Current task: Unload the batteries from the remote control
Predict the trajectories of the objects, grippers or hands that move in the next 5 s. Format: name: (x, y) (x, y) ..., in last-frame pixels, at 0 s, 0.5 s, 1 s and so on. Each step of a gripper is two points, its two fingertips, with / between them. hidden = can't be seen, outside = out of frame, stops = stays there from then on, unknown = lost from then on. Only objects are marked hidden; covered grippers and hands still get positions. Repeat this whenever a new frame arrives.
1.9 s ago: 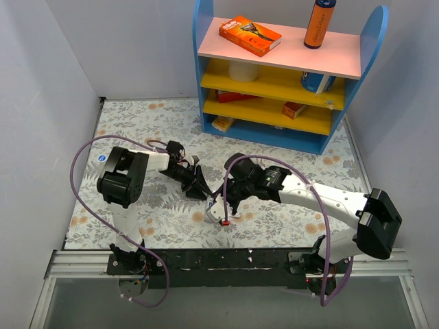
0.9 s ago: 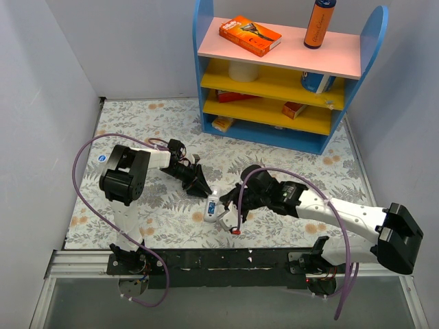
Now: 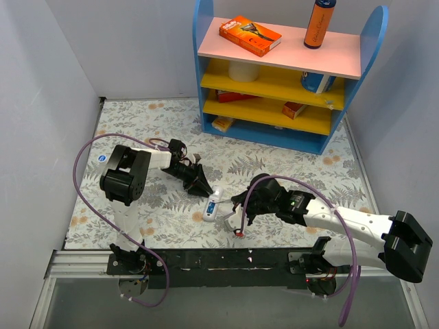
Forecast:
thin screwdriver: (233, 200) (233, 200) (233, 200) (233, 201) (233, 203) (232, 210) (232, 209) (232, 208) (232, 212) stops
robot's right gripper: (232, 201)/(232, 201) (233, 200)/(233, 200) (233, 201)/(233, 201) (230, 202)/(230, 202) (230, 204)/(230, 204) (236, 221)/(231, 200) (226, 206)/(234, 186) (225, 202)/(238, 198) (221, 212)/(233, 210) (227, 214)/(229, 214) (229, 215)/(230, 214)

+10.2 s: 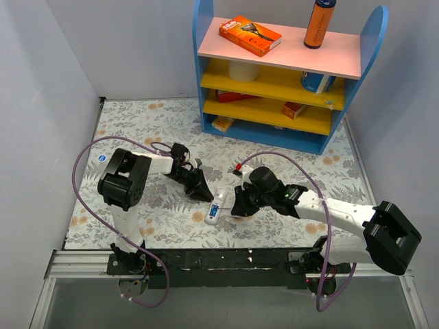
blue battery: (213, 210) (208, 209) (189, 213) (175, 221) (171, 224) (173, 222) (177, 219) stops
thin screwdriver: (234, 209) (233, 210) (220, 215) (197, 224) (183, 228) (184, 227) (186, 219) (210, 219) (235, 219) (238, 219) (220, 214)
robot's left gripper: (210, 201)/(213, 199) (210, 201)/(213, 199) (210, 201)/(214, 198) (186, 172)/(195, 167) (178, 176)/(188, 170) (179, 177)/(189, 171) (186, 184)/(196, 179) (211, 182)/(221, 179) (224, 183)/(233, 181) (220, 184)/(230, 182) (199, 176)/(211, 173)
robot's right gripper: (232, 212)/(233, 211) (231, 212)/(232, 211) (230, 210)/(231, 209) (203, 227)/(204, 225) (182, 230)/(183, 228) (184, 229)/(185, 228) (190, 221)/(191, 220) (219, 232)/(220, 231) (236, 225)/(237, 224) (237, 222)/(239, 221) (217, 223)/(218, 222)

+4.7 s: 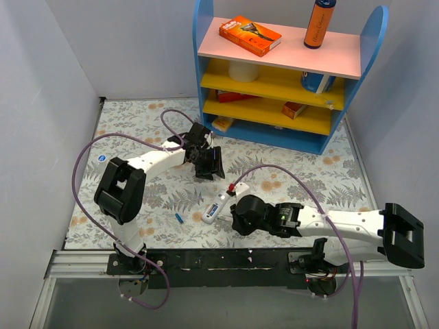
blue battery: (213, 210) hidden (209, 205) (209, 205) (209, 204) (215, 199) stops
white battery cover: (233, 214) hidden (233, 214) (233, 214) (233, 219) (234, 225) stops
thin screwdriver: (235, 222) (208, 208) (231, 190) (246, 191) (247, 197) (244, 203) (242, 205) (241, 201) (238, 196) stops
robot's left gripper: (213, 179)/(224, 177) (188, 174)/(199, 170) (196, 192)/(200, 190) (203, 212)/(204, 212) (201, 217)/(202, 217) (207, 206)/(208, 205) (207, 197)/(209, 197) (206, 192)/(210, 191) (210, 195)/(213, 194) (210, 197)/(213, 196) (210, 198)/(212, 198)
robot's right gripper: (234, 226)/(235, 225) (205, 211)/(207, 210) (223, 184)/(225, 183) (244, 192)/(245, 191) (245, 198)/(247, 197) (242, 206)/(244, 205) (241, 208)/(242, 208) (241, 197)/(243, 196) (237, 199)/(238, 198) stops

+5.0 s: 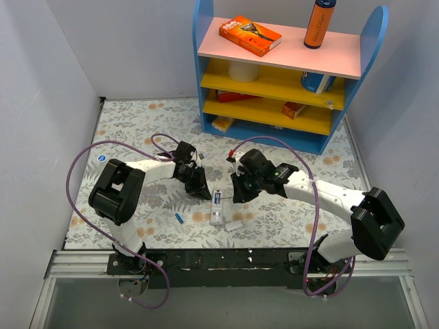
thin screwdriver: (237, 197) (237, 197) (237, 196) (239, 199) (239, 199) (239, 199) (239, 201) (239, 203) (240, 207) (240, 203) (240, 202)
robot's right gripper: (234, 200)/(235, 199) (234, 198)/(235, 198) (234, 199)/(235, 198) (238, 202)/(239, 201) (239, 202)/(240, 201) (240, 201)/(240, 201) (240, 206)/(241, 206) (241, 208)/(242, 208) (241, 212)/(241, 211) (240, 208)/(241, 208) (241, 205)/(241, 205)

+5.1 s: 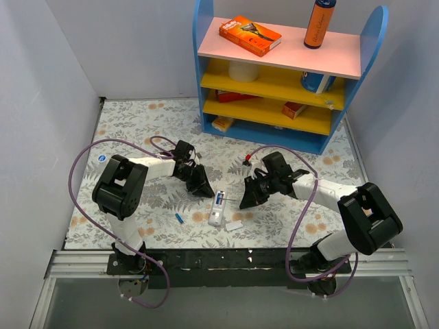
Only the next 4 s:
blue battery: (219, 199) (217, 197) (208, 200) (202, 204) stops
thin screwdriver: (240, 202) (238, 203) (237, 202) (240, 200) (250, 193) (253, 194) stops
robot's left gripper: (210, 196)/(213, 194) (209, 197)/(212, 195) (207, 197)/(210, 196) (202, 197)/(205, 195) (192, 181)/(207, 175) (188, 173)/(207, 171) (188, 167)/(206, 168) (184, 161)/(201, 164) (183, 160)/(201, 164)
robot's right gripper: (240, 206)/(241, 206) (238, 208)/(239, 208) (237, 208)/(238, 207) (239, 206)/(240, 205) (251, 197)/(252, 196) (255, 201)/(260, 199) (251, 194)/(268, 187) (259, 181)/(277, 178) (261, 174)/(280, 172)

